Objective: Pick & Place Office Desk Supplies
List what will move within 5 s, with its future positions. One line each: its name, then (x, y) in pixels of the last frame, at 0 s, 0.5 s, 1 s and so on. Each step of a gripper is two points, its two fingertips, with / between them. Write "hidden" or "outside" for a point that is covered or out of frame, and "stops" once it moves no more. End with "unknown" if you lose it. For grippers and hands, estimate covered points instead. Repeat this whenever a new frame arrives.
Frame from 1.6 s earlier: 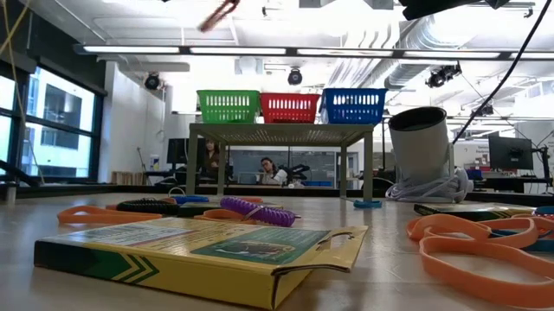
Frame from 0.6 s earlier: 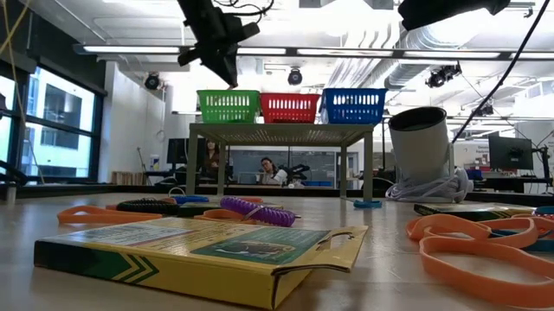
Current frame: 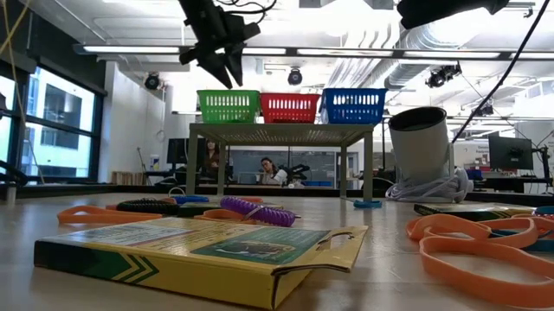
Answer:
robot's left gripper: (233, 74)/(243, 71) (235, 53)/(245, 47) (177, 30)/(179, 21) (117, 98)/(117, 99) (48, 98)/(37, 96) outside outside outside outside outside (126, 57)/(126, 56)
robot's right gripper: (399, 13)/(402, 24) (399, 14)/(402, 24) (401, 12)/(403, 24) (402, 11)/(403, 23) (400, 7)/(401, 20) (399, 6)/(401, 19) (398, 4)/(400, 18) (398, 3)/(399, 17) (398, 3)/(399, 17) (398, 3)/(399, 16) outside/(385, 2)

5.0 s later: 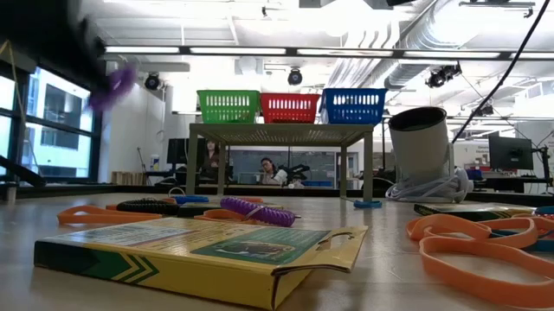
purple coil keychain: (113, 89) (179, 74) (246, 58) (273, 57) (273, 57) (272, 50) (270, 47) (273, 52) (321, 33) (351, 17) (356, 59)
robot's left gripper: (126, 57)/(126, 56) (255, 24)/(256, 24) (270, 34)/(271, 34) (275, 26)/(275, 26) (275, 24)/(275, 23) (269, 12)/(269, 12) (268, 8)/(269, 8) (260, 7)/(264, 4) (256, 21)/(262, 12) (274, 72)/(275, 52) (276, 78)/(277, 60)
robot's right gripper: outside/(385, 2) (320, 27)/(328, 37) (284, 21)/(293, 36) (258, 53)/(268, 66) (261, 61)/(263, 65) (262, 62)/(263, 62) (262, 61)/(262, 62) (262, 61)/(263, 62) (317, 50)/(317, 51) outside (350, 60)/(350, 61)

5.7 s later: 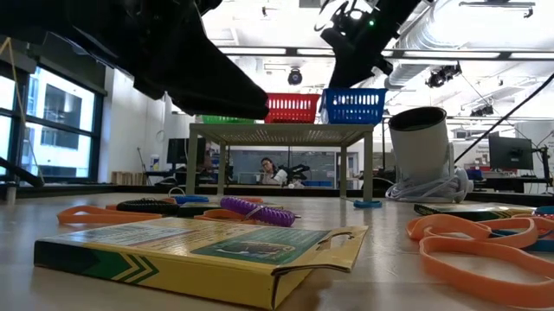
robot's left gripper: (271, 88)/(271, 72) (271, 89)/(270, 73) (271, 91)/(271, 76) (270, 93)/(270, 77) (267, 95)/(267, 78) (268, 96)/(269, 80) (266, 99)/(268, 83) (264, 107)/(267, 93) (266, 109)/(270, 95) stops
robot's right gripper: (329, 90)/(333, 91) (324, 59)/(334, 66) outside outside outside outside outside (460, 61)/(447, 92) (465, 107)/(445, 130) (478, 186)/(445, 172) (469, 211)/(439, 192)

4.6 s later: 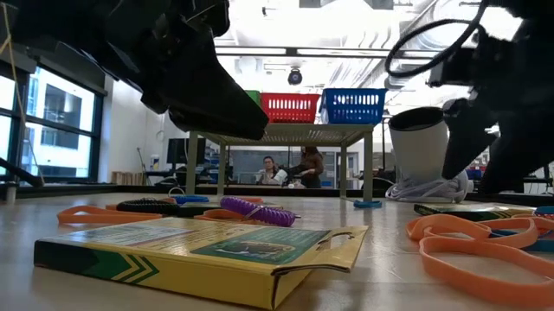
yellow and green crayon box: (476, 212) (472, 212) (470, 213) (471, 214) (471, 213) (470, 210) (461, 170) (431, 125) (400, 85) (391, 84) (387, 83)
robot's left gripper: (267, 111)/(271, 97) (266, 112)/(270, 99) (266, 112)/(270, 98) (266, 113)/(270, 99) (264, 115)/(267, 103) (263, 116)/(267, 104) (281, 89)/(280, 82) (319, 20)/(310, 34) outside/(299, 17) (325, 36)/(318, 62) (335, 28)/(333, 55)
robot's right gripper: (475, 197)/(443, 180) (463, 208)/(434, 191) (444, 194)/(419, 184) (434, 219)/(428, 209) (433, 230)/(426, 218) (431, 220)/(424, 211) (414, 165)/(406, 172) (388, 93)/(369, 128) (358, 54)/(341, 96) (348, 52)/(334, 95) (348, 44)/(333, 90)

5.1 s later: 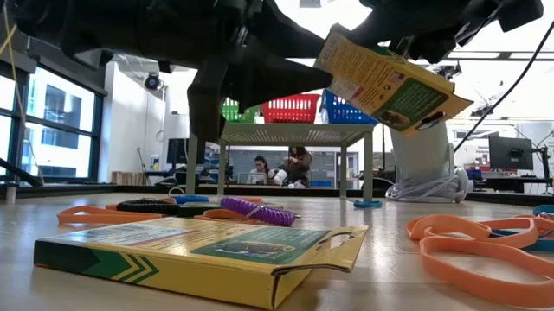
yellow and green crayon box: (387, 83) (392, 79) (394, 79) (386, 84) (392, 81) (396, 81) (392, 87) (382, 87) (329, 81) (307, 30) (289, 35)
robot's left gripper: (338, 26)/(337, 51) (345, 31)/(346, 48) (345, 39)/(348, 48) (346, 37)/(346, 59) (352, 28)/(349, 50) (351, 36)/(350, 46) (349, 45)/(348, 51) (347, 50)/(346, 55) (310, 60)/(312, 64) outside (285, 7)/(287, 11)
robot's right gripper: (348, 44)/(332, 90) (349, 43)/(333, 89) (349, 44)/(333, 90) (347, 45)/(332, 90) (349, 44)/(333, 90) (358, 40)/(335, 88) (358, 52)/(333, 94) (353, 53)/(329, 100) (398, 1)/(369, 59) outside/(415, 57) (469, 20)/(412, 77)

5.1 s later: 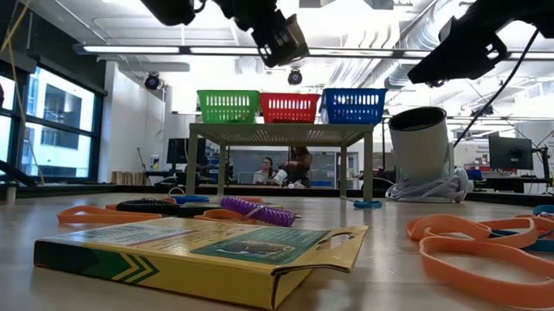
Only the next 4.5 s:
yellow and green crayon box: (285, 40) (287, 55) (286, 72) (283, 70) (287, 74) (286, 84) (286, 96) (288, 108) (288, 116) (288, 116)
robot's left gripper: (283, 13)/(285, 17) (285, 31)/(287, 34) (284, 45)/(286, 51) (289, 39)/(292, 44) (289, 43)/(291, 49) (289, 43)/(295, 57) (294, 26)/(301, 44) (292, 24)/(299, 41) outside/(285, 13) outside
robot's right gripper: (467, 20)/(412, 77) (470, 18)/(413, 78) (471, 19)/(414, 79) (471, 19)/(414, 79) (471, 19)/(414, 79) (471, 19)/(414, 79) (471, 19)/(414, 79) (471, 19)/(414, 79) (472, 19)/(414, 79) (488, 13)/(420, 81)

